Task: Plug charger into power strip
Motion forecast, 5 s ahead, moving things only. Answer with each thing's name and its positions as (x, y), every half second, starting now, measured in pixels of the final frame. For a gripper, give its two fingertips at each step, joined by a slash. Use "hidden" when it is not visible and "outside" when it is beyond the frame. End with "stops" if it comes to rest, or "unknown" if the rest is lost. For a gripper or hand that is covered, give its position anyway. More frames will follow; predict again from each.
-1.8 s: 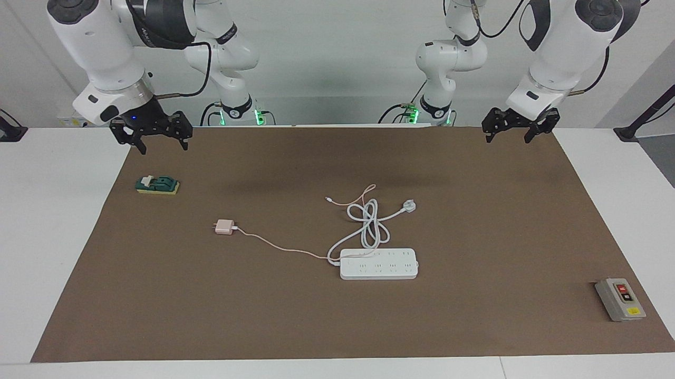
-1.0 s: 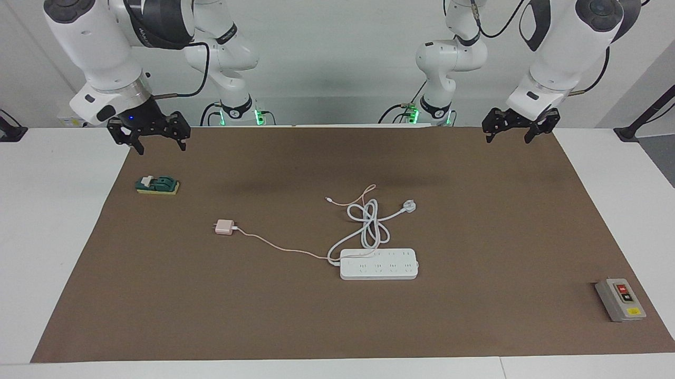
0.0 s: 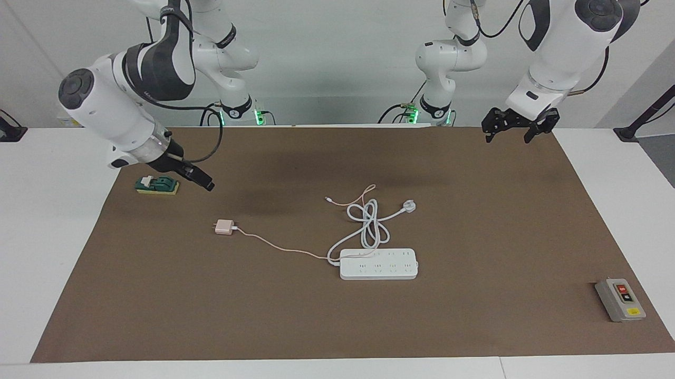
pink charger: (225, 226) (225, 226) (225, 226) (225, 226) (225, 226) (228, 223) (238, 221) (251, 219) (313, 202) (366, 190) (381, 188)
robot's left gripper: (491, 139)/(526, 139) (491, 139)/(526, 139) (491, 139)/(526, 139) (491, 139)/(526, 139) (491, 139)/(526, 139) (494, 139)/(529, 139) (498, 139)/(533, 138) (471, 134)/(502, 142) (448, 133)/(472, 146) (441, 134)/(459, 148) (445, 167)/(452, 180)
robot's right gripper: (199, 182)/(217, 198) (215, 203)/(218, 226) (220, 207)/(220, 232) (223, 205)/(224, 230) (222, 212)/(221, 236) (225, 219)/(225, 231) (230, 219)/(231, 232) (267, 208)/(269, 222) (336, 191)/(339, 205) (370, 186)/(373, 199) (375, 185)/(379, 198)

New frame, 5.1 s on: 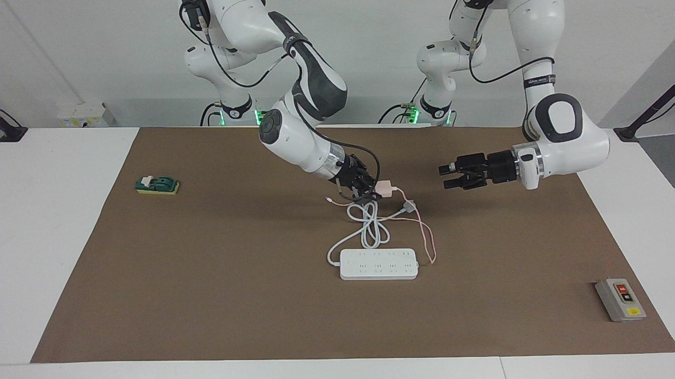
pink charger: (383, 188) (386, 186) (386, 187) (385, 188) (385, 189) (385, 190) (385, 191) (392, 194) (419, 201) (443, 220) (426, 234)
robot's left gripper: (442, 171)/(446, 184) (424, 176)/(425, 193) (406, 173)/(403, 192) (392, 175)/(390, 192) (383, 176)/(381, 192) (382, 178)/(381, 192) (381, 183)/(380, 190) (386, 186)/(386, 193) (421, 196)/(423, 203) (448, 214)/(454, 222) (417, 231)/(423, 240)
robot's right gripper: (375, 185)/(378, 198) (378, 183)/(382, 196) (378, 184)/(381, 197) (377, 185)/(380, 198) (377, 185)/(380, 198) (377, 185)/(380, 198) (376, 185)/(379, 199) (358, 185)/(360, 214) (299, 195)/(302, 224) (224, 192)/(243, 208) (167, 184)/(203, 184)

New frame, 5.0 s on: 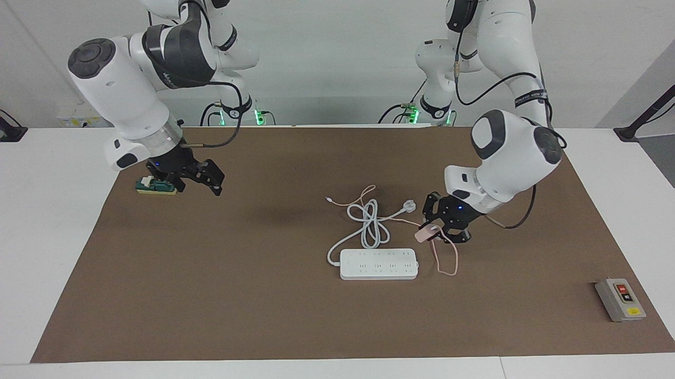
pink charger: (426, 234) (422, 243) (422, 249) (414, 251) (409, 251) (409, 251) (407, 250) stops
robot's left gripper: (417, 231)/(423, 240) (422, 243)/(426, 252) (425, 248)/(428, 256) (417, 250)/(419, 259) (413, 249)/(415, 257) stops
robot's right gripper: (167, 184)/(203, 184) (137, 146)/(177, 143) (139, 144)/(179, 142) (144, 141)/(184, 140) stops

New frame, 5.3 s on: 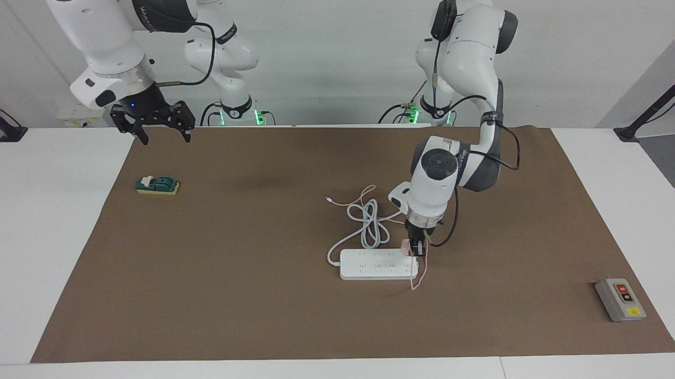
robot's left gripper: (412, 245)/(413, 254) (411, 246)/(412, 254) (411, 246)/(412, 254) (411, 245)/(412, 254) (410, 246)/(412, 254) (410, 247)/(411, 255) (410, 247)/(411, 256) (404, 246)/(409, 270) (421, 240)/(433, 269) (463, 193)/(493, 217) (485, 148)/(523, 155)

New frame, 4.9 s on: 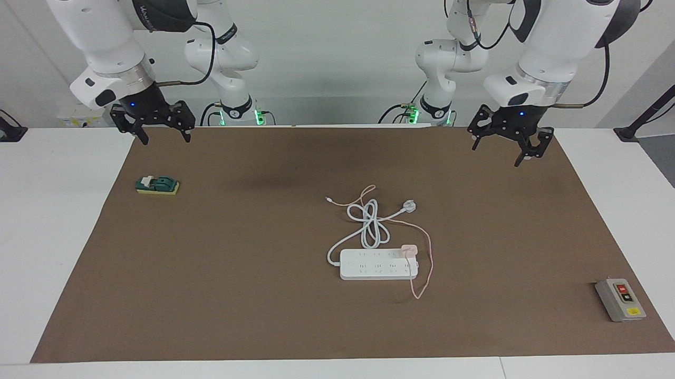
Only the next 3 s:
robot's left gripper: (481, 147)/(520, 158) (501, 131)/(535, 131) (512, 132)/(545, 127) (495, 142)/(528, 137) stops

